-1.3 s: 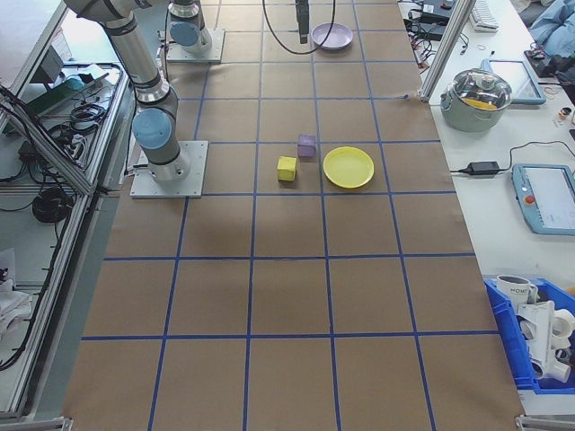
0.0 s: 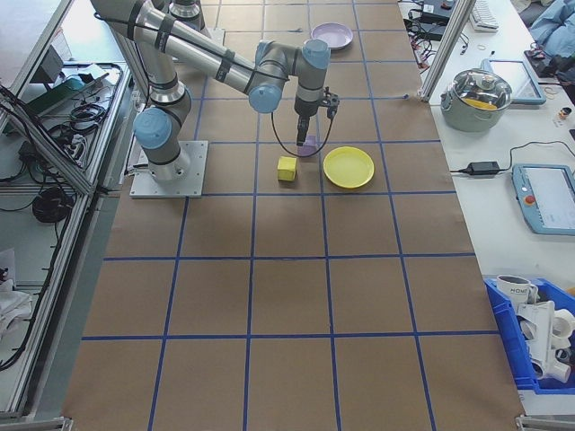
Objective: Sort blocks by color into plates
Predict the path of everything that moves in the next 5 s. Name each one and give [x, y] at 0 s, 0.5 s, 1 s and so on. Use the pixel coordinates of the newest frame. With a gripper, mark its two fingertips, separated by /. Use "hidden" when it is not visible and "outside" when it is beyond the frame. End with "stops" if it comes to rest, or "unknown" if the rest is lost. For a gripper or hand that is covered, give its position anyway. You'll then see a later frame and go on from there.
yellow block: [287, 169] [287, 169] [287, 169] [290, 166] [302, 157] [322, 159] [342, 161] [353, 162] stops
right gripper: [300, 145]/[301, 136] [296, 157]/[297, 146] [291, 168]/[293, 156] [292, 173]/[293, 160] [304, 164]/[305, 154] [324, 165]/[324, 155] [345, 166]/[344, 156] [350, 165]/[349, 154] [335, 159]/[334, 148] [319, 154]/[319, 143] [311, 146]/[311, 136]

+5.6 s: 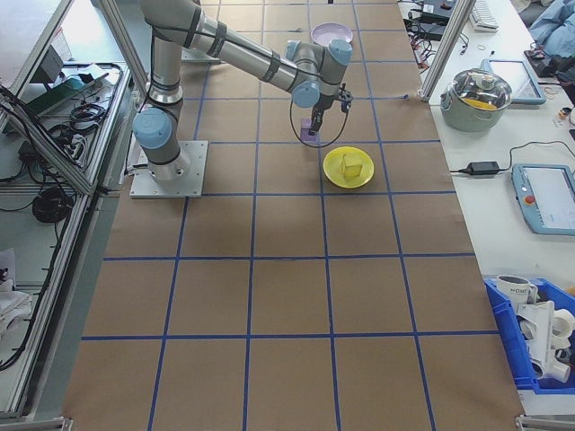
purple block: [309, 129] [303, 103] [296, 77] [292, 74] [291, 77] stops
right gripper: [312, 135]/[312, 126] [305, 108]/[305, 100] [299, 81]/[299, 74] [295, 78]/[295, 71] [295, 77]/[295, 69] [297, 73]/[297, 65] [301, 72]/[301, 64] [305, 71]/[305, 63] [305, 68]/[305, 60] [308, 67]/[308, 60] [312, 68]/[311, 61]
left gripper: outside outside outside outside outside outside outside [301, 51]/[301, 45] [295, 59]/[295, 52] [292, 70]/[292, 63] [289, 82]/[290, 74]

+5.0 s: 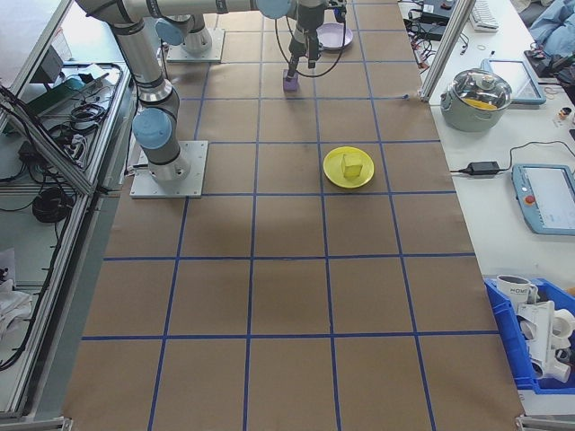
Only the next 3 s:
purple block: [290, 81] [296, 72] [302, 63] [309, 54] [320, 41] [331, 29] [337, 34]
left gripper: [289, 82]/[290, 74] [295, 73]/[296, 66] [301, 64]/[301, 58] [308, 55]/[308, 48] [319, 42]/[319, 37] [330, 30]/[329, 25] [333, 25]/[332, 19]

